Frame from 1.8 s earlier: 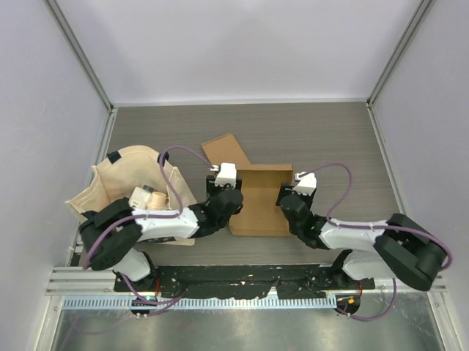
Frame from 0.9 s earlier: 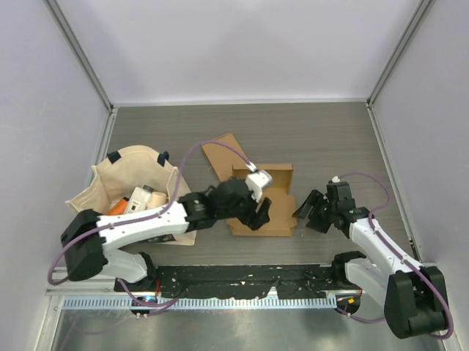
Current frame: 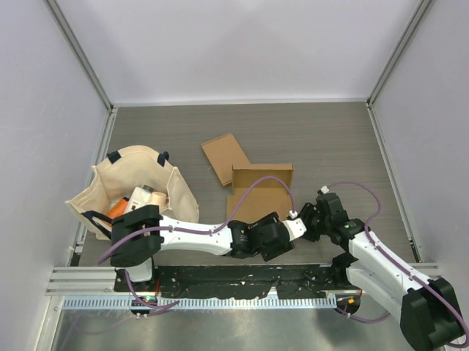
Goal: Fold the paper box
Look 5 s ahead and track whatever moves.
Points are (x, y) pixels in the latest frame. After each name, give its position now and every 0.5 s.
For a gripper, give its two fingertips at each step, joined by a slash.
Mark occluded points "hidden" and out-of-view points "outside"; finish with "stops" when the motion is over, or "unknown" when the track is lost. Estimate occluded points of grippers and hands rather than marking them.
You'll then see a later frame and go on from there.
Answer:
brown cardboard box with hinged lid: (261, 200) (261, 199) (260, 194) (266, 188) (281, 180) (246, 184) (248, 189) (251, 193) (259, 187) (259, 204) (257, 212)
robot's left gripper: (265, 228)/(275, 246) (270, 223)/(278, 240) (271, 220)/(278, 236) (277, 219)/(277, 220) (291, 174)/(292, 174) (269, 150)/(269, 150) (259, 154)/(260, 154) (253, 160)/(255, 158) (215, 161)/(239, 155) (216, 172)/(239, 180) (224, 178)/(240, 190)
robot's right gripper: (287, 228)/(294, 233) (290, 228)/(290, 228) (291, 224)/(291, 224) (294, 213)/(302, 218) (320, 168)/(343, 177) (305, 197)/(327, 201) (275, 202)/(295, 198) (285, 194)/(286, 194) (296, 188)/(296, 188) (288, 199)/(289, 198) (288, 200)/(289, 199)

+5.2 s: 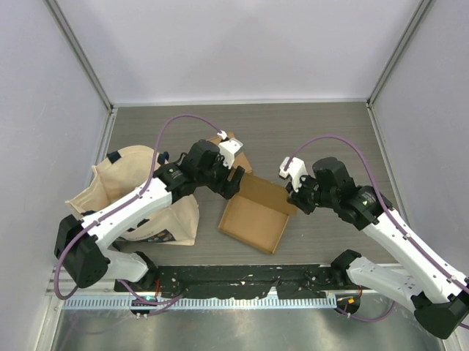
brown cardboard box with hinged lid: (257, 212) (258, 212) (258, 198) (257, 190) (259, 186) (257, 193) (256, 193) (256, 195) (256, 195) (256, 194) (256, 190)
robot's left gripper: (222, 176)/(239, 189) (226, 180)/(234, 187) (229, 175)/(229, 175) (226, 169)/(227, 169) (226, 173)/(226, 173) (226, 175)/(227, 175) (227, 175)/(227, 175) (226, 175)/(226, 175) (226, 175)/(227, 175) (226, 175)/(227, 175) (227, 167)/(228, 167)
robot's right gripper: (289, 199)/(289, 199) (289, 199)/(289, 198) (290, 181)/(291, 181) (289, 175)/(301, 175) (293, 168)/(299, 166) (286, 164)/(293, 159) (300, 167)/(311, 164) (292, 180)/(302, 175) (291, 183)/(301, 178) (286, 174)/(287, 174) (286, 167)/(286, 167)

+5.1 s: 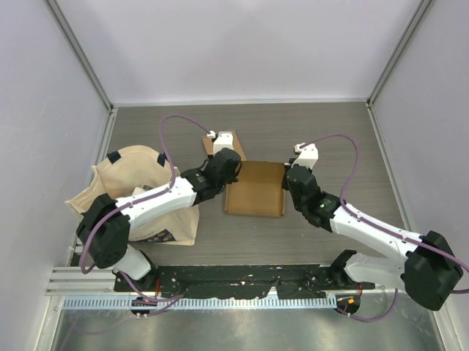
brown cardboard box with hinged lid: (256, 189) (257, 195) (253, 202) (252, 203) (253, 202) (255, 201) (264, 201) (265, 202) stops
robot's left gripper: (229, 169)/(230, 169) (232, 177)/(232, 177) (225, 190)/(225, 190) (223, 196)/(224, 196) (225, 198)/(226, 198) (226, 201)/(227, 201) (225, 213)/(239, 216) (245, 197)/(248, 197) (249, 202)/(250, 203) (237, 190)/(253, 190) (226, 194)/(246, 193)
robot's right gripper: (288, 169)/(289, 169) (289, 180)/(290, 180) (278, 197)/(283, 197) (265, 222)/(281, 220) (261, 230)/(282, 224) (252, 186)/(265, 187) (253, 206)/(261, 207) (259, 211)/(268, 212) (269, 210)/(285, 212) (290, 200)/(309, 208) (295, 202)/(304, 206)

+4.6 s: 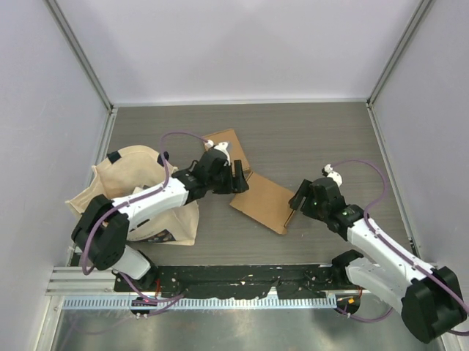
brown cardboard box with hinged lid: (264, 203) (267, 204) (269, 203) (272, 201) (274, 199) (272, 197) (266, 198) (266, 200) (269, 200) (271, 200) (269, 205)
robot's left gripper: (232, 188)/(248, 187) (226, 196)/(246, 194) (232, 197)/(250, 194) (235, 199)/(252, 195) (247, 198)/(257, 195) (248, 197)/(254, 193) (240, 198)/(246, 193) (240, 202)/(245, 196) (232, 196)/(242, 186) (226, 175)/(234, 176) (233, 180)/(242, 183)
robot's right gripper: (291, 202)/(308, 208) (297, 202)/(304, 206) (301, 200)/(302, 201) (302, 199)/(303, 201) (304, 198)/(305, 200) (301, 180)/(317, 187) (245, 227)/(261, 208) (257, 216)/(271, 200) (262, 210)/(269, 203) (264, 201)/(271, 194) (261, 208)/(266, 201)

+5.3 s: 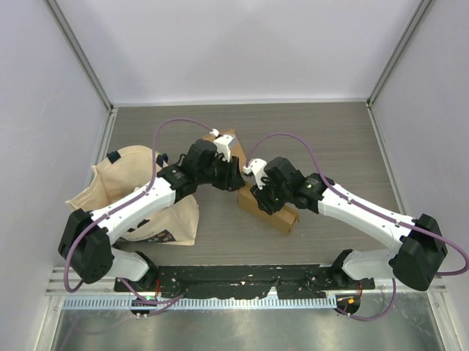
robot's left gripper: (236, 180)/(244, 183) (240, 182)/(241, 183) (241, 184)/(241, 185) (240, 184)/(240, 184) (238, 183)/(238, 183) (238, 184)/(238, 184) (238, 184)/(238, 184) (238, 184)/(238, 184) (237, 185)/(237, 185) stops
robot's right gripper: (261, 208)/(266, 201) (261, 208)/(266, 201) (261, 207)/(266, 200) (261, 206)/(266, 199) (270, 203)/(290, 198) (290, 215)/(300, 216) (293, 215)/(298, 215) (293, 212)/(293, 212) (292, 214)/(293, 214) (286, 213)/(298, 217) (286, 199)/(296, 216)

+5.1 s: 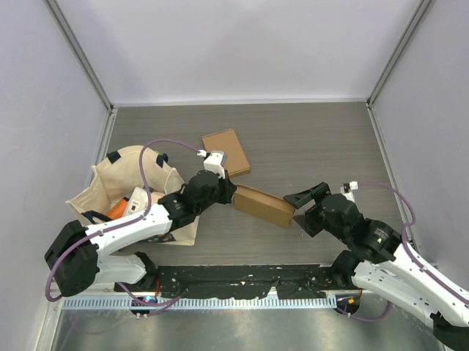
robot's left gripper: (235, 187)/(235, 187) (234, 189)/(234, 189) (235, 191)/(235, 191) (236, 192)/(237, 192) (230, 201)/(242, 204) (244, 189)/(246, 189) (246, 189)/(248, 189) (244, 190)/(246, 190) (243, 190)/(248, 190) (227, 179)/(231, 178) (229, 190)/(234, 189)
robot's right gripper: (285, 198)/(294, 216) (279, 197)/(284, 218) (280, 187)/(283, 209) (281, 192)/(282, 205) (280, 193)/(281, 202) (281, 195)/(281, 202) (285, 189)/(293, 204) (293, 186)/(310, 191) (296, 193)/(300, 194) stops

